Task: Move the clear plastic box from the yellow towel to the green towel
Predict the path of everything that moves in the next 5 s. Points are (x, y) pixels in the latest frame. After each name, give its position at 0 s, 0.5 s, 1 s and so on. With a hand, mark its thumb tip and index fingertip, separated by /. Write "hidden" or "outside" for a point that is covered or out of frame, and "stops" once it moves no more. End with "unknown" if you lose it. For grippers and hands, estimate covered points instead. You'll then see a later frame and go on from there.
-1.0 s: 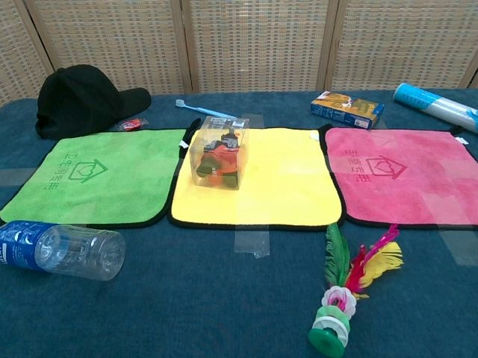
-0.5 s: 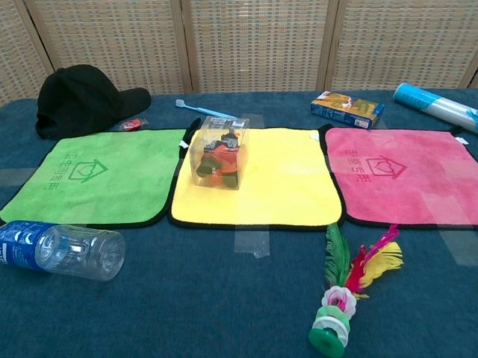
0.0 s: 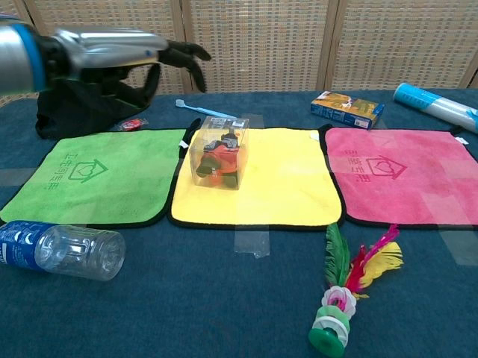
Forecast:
clear plastic box with toy inside: (220, 153) (220, 153) (218, 153) (207, 152) (185, 149) (164, 147) (146, 145) (134, 145) (140, 146) (137, 146) (120, 144)
five-fingered robot hand: (156, 66)/(203, 91) (232, 136)/(261, 133) (235, 158)/(255, 162) (220, 166)/(232, 171) (199, 164)/(208, 169) (181, 160)/(189, 164) (163, 154)/(170, 158) (152, 152)/(160, 156) (158, 154)/(167, 158) (155, 157)/(163, 159) (139, 151)/(146, 154)

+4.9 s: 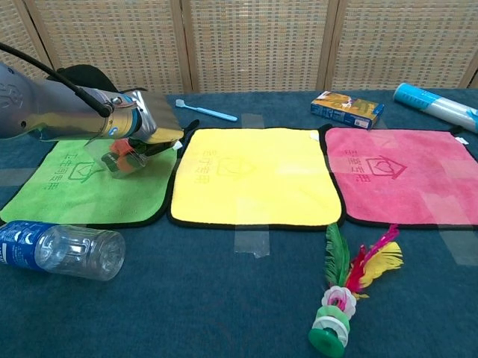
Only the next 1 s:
five-fingered robot hand: (140, 151)/(148, 154) (131, 148)/(138, 151) (136, 141)/(176, 128)

